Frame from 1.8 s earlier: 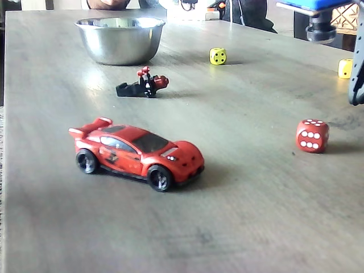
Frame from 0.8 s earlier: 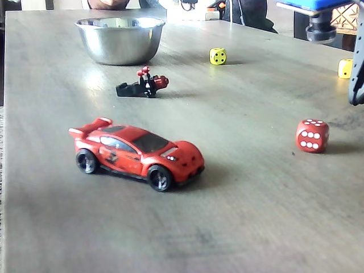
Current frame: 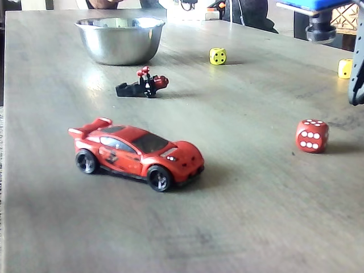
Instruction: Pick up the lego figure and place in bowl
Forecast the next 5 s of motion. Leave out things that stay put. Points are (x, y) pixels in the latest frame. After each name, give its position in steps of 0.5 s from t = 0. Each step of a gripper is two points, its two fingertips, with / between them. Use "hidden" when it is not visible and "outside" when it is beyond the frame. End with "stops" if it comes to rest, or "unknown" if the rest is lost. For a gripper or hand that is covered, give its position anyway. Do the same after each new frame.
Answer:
black robot gripper: (354, 104)/(358, 102) (354, 104)/(358, 102) (308, 72)/(304, 68) (289, 50)/(286, 46) (277, 35)/(273, 31) (265, 26)/(262, 22) (231, 13)/(228, 10) (199, 28)/(198, 25) (167, 30)/(166, 27) (138, 22)/(137, 19) (123, 14)/(123, 11)

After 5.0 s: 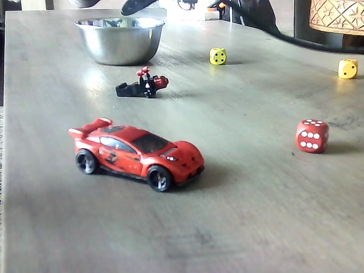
black robot gripper: (123, 14)/(123, 11) outside outside (134, 30)/(137, 27) (121, 24)/(130, 20) (132, 65)/(142, 57) (126, 80)/(140, 67) (120, 95)/(139, 77) (120, 99)/(139, 79) stops

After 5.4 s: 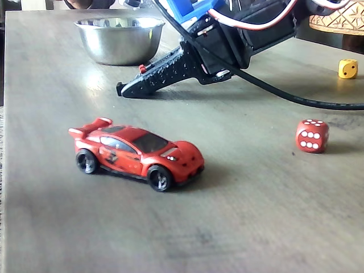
black and red lego figure: (143, 84) (143, 84) (144, 81) (142, 72) (138, 62) hidden hidden hidden hidden hidden hidden
black robot gripper: (123, 94)/(138, 80) (123, 94)/(138, 80) (126, 90)/(137, 80) (126, 81)/(133, 74) (114, 43)/(121, 38) (103, 3)/(110, 1) outside outside outside outside outside

